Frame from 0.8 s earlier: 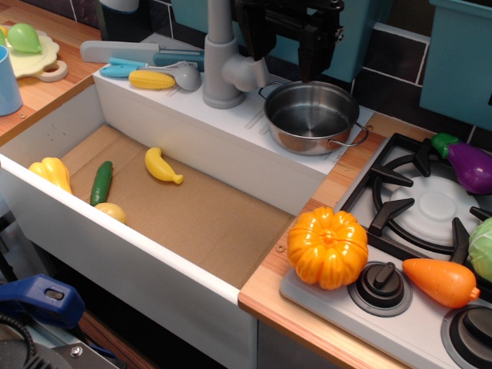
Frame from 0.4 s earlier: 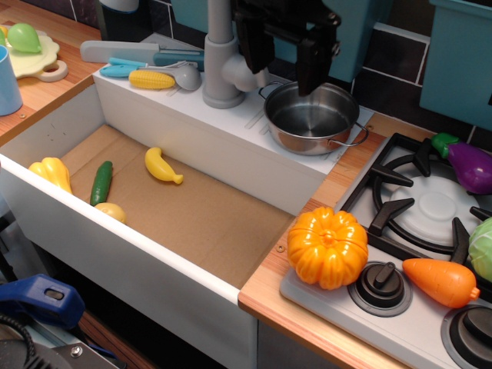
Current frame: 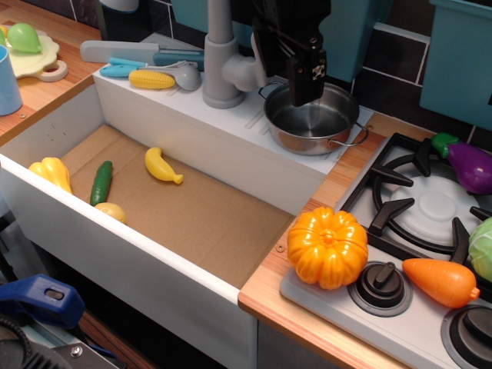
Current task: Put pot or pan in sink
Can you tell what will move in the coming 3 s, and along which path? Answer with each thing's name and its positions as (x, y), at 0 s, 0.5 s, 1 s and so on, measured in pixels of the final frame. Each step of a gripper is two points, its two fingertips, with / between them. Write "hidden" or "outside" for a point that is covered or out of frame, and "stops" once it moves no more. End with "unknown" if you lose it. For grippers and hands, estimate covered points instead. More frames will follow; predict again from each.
steel pot: (311, 118) (311, 118) (311, 118) (311, 118) (286, 121) (258, 146) (212, 170)
black robot gripper: (271, 75)/(304, 103) (289, 96)/(319, 125) (301, 114)/(329, 143) (296, 128)/(323, 159) (303, 145)/(312, 156) (290, 163)/(298, 171) (248, 192)/(257, 200)

